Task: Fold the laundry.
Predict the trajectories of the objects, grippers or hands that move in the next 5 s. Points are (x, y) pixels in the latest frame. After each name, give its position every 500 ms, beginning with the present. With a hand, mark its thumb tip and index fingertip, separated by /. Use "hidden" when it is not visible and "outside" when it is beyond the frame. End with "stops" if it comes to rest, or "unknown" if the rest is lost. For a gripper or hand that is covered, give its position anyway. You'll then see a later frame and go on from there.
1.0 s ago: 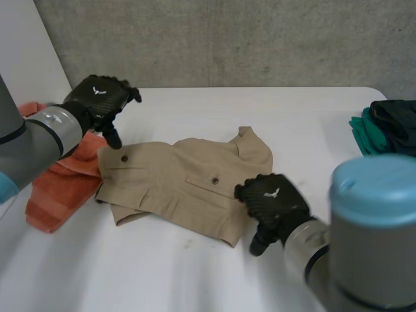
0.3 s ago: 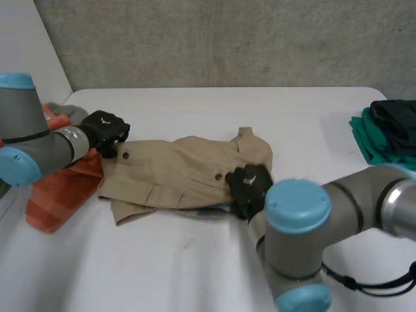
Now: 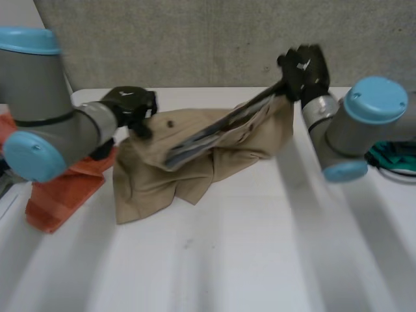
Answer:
khaki shorts: (196, 152) (250, 165) (246, 168) (243, 169) (240, 170) (239, 170) (236, 160) (224, 133) (222, 168) (222, 185) (221, 185)
left robot hand: (147, 135)/(153, 116) (254, 202)/(265, 144) (188, 238)/(205, 179) (177, 232)/(192, 186) (165, 227)/(178, 193) (156, 209)/(166, 187) (152, 186)/(161, 171) outside (140, 83)/(140, 29) (153, 196)/(170, 142) (168, 260)/(184, 229)
right robot hand: (285, 94)/(283, 77) (311, 106)/(306, 54) (330, 183)/(323, 135) (320, 186)/(313, 152) (310, 189)/(302, 169) (305, 191)/(298, 179) (319, 142)/(314, 130) (345, 21)/(346, 8) (300, 91)/(305, 36) (330, 214)/(285, 171) (319, 200)/(304, 183)

